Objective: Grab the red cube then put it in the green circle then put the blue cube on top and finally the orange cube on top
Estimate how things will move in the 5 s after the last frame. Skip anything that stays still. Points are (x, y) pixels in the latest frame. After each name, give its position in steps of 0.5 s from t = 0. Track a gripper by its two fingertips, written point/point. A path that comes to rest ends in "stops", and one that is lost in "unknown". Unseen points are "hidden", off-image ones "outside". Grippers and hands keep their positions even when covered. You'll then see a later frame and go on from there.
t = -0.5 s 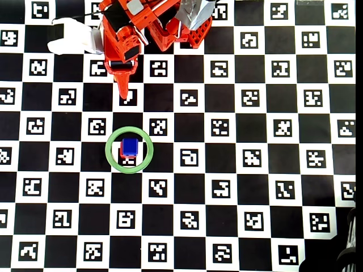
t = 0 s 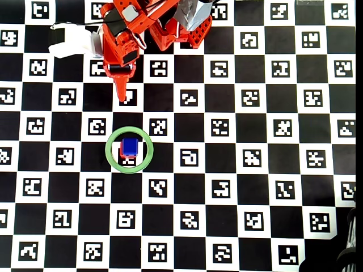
red robot gripper: (122, 101)/(121, 61) (122, 102)/(121, 61) (122, 102)/(121, 61) (122, 98)/(121, 62) (122, 76)/(121, 62) (121, 75)/(120, 61) (111, 74)/(110, 59) (116, 101)/(115, 85) (124, 133)/(124, 117) (131, 153)/(132, 137) (130, 153)/(131, 137)

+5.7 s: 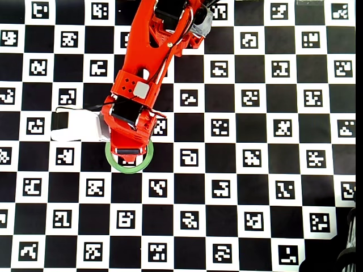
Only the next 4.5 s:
red robot gripper: (130, 152)/(130, 137) (130, 168)/(130, 137) (134, 178)/(135, 134) (157, 169)/(159, 120) (186, 148)/(184, 115) (190, 134)/(185, 125) (182, 131)/(177, 130) (181, 124)/(176, 124) (181, 115)/(176, 114) (181, 106)/(176, 105)

